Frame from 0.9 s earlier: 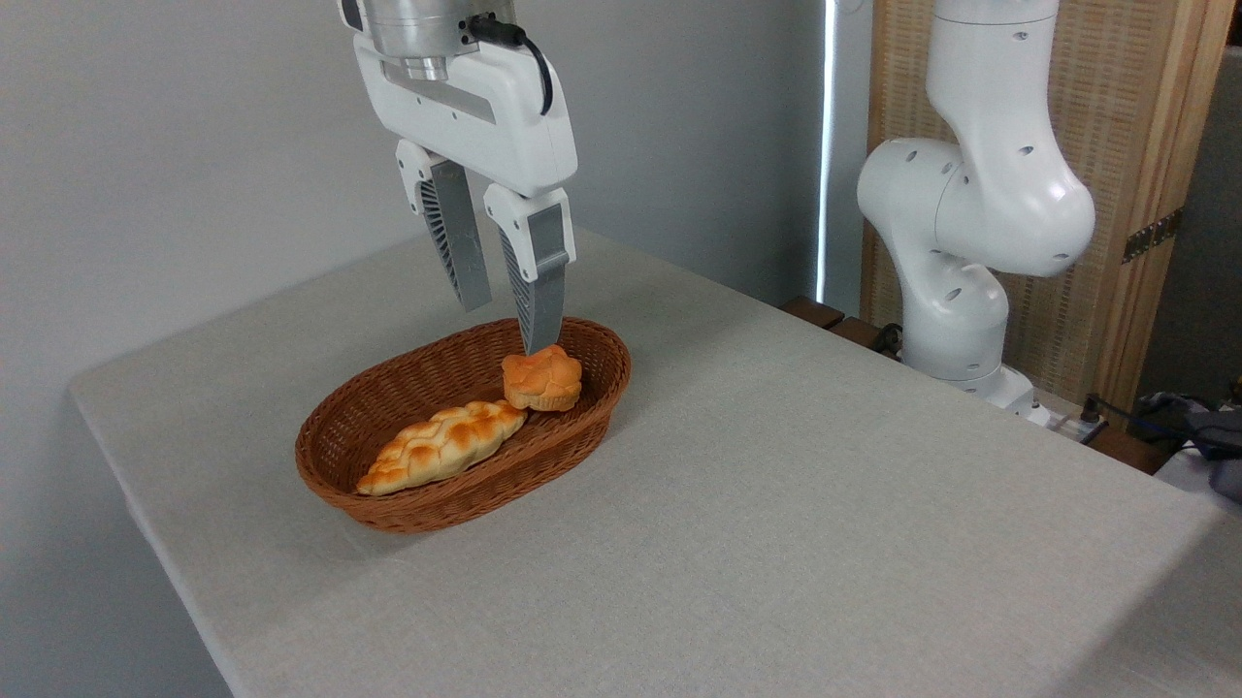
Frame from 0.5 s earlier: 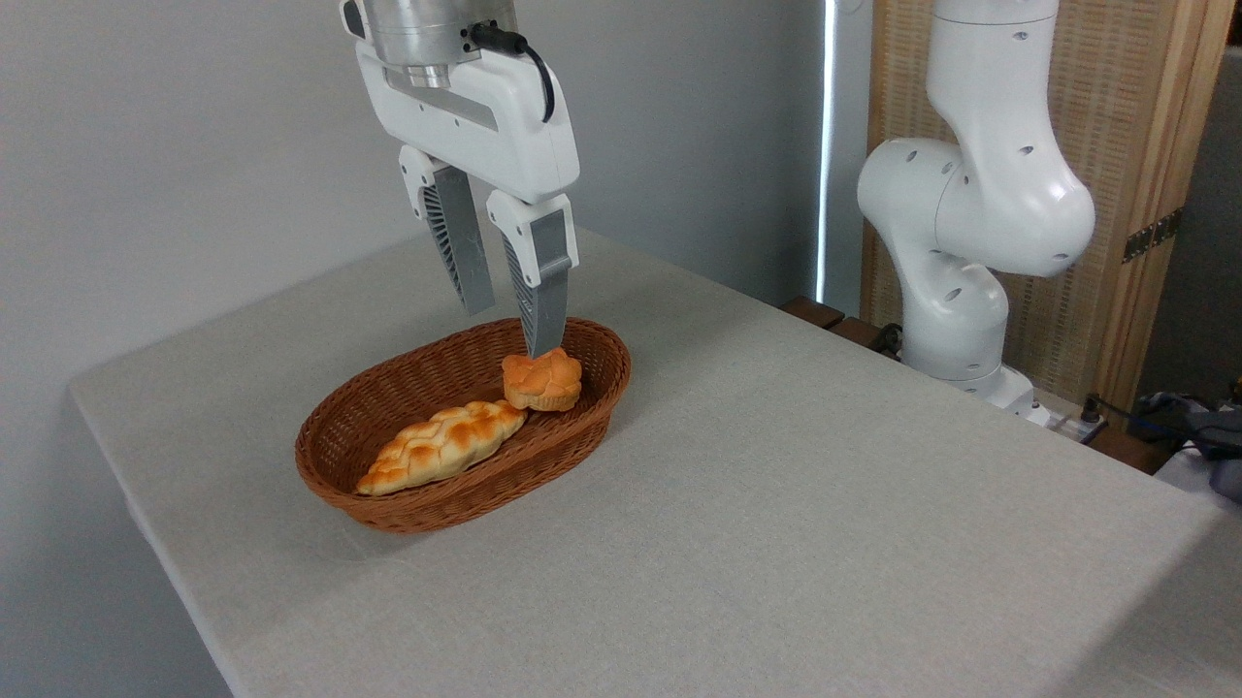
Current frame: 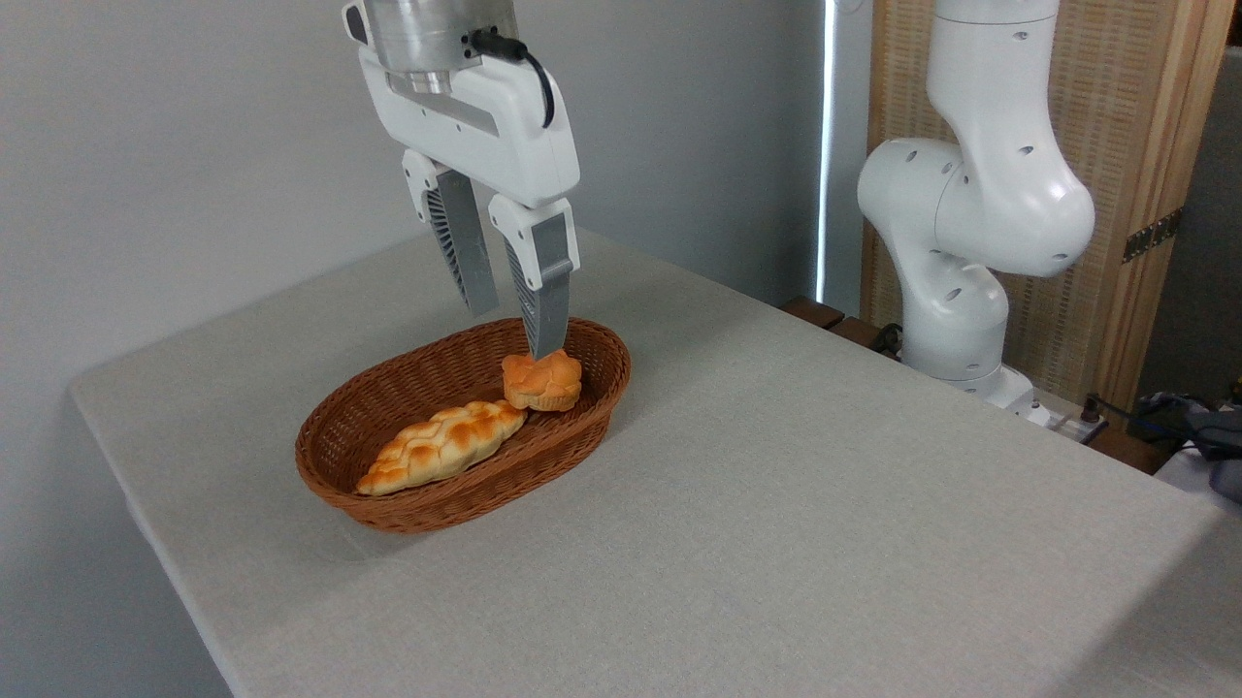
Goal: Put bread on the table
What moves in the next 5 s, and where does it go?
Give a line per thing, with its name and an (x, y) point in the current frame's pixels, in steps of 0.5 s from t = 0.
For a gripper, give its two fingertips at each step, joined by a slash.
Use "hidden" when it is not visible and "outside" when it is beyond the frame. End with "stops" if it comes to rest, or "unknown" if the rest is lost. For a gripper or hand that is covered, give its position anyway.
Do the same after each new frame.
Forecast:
robot gripper: (483, 314)/(545, 357) (499, 297)/(555, 339) (502, 332)/(555, 366) (506, 332)/(557, 367) (507, 337)/(556, 371) (511, 343)/(558, 377) (515, 350)/(560, 383) (520, 354)/(560, 388) (528, 361)/(565, 396) (537, 370)/(572, 403) (536, 373)/(566, 401)

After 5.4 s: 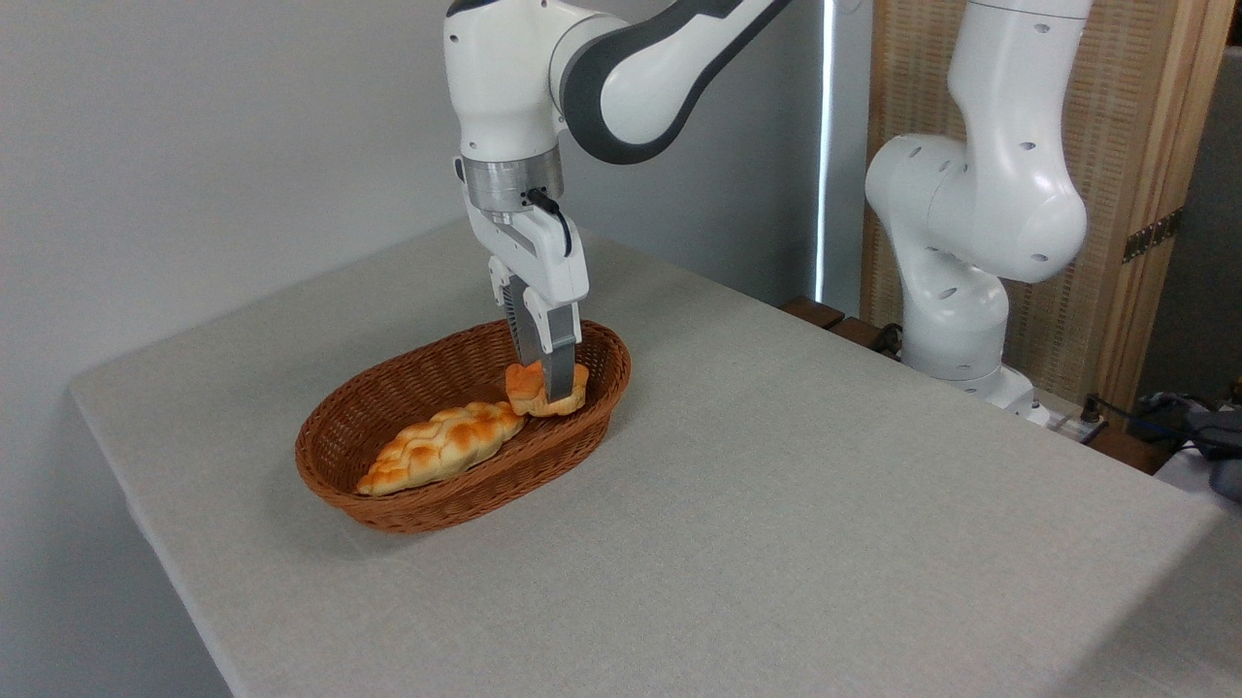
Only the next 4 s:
small round orange bread roll: (547, 388) (547, 365) (526, 424) (499, 504) (478, 574) (481, 603) (483, 626) stops
robot gripper: (536, 376)/(561, 399) (534, 352)/(562, 374) (511, 408)/(543, 435) (483, 485)/(518, 517) (459, 547)/(500, 586) (456, 550)/(507, 598) (451, 526)/(511, 579) (439, 392)/(502, 441) (431, 312)/(497, 359)

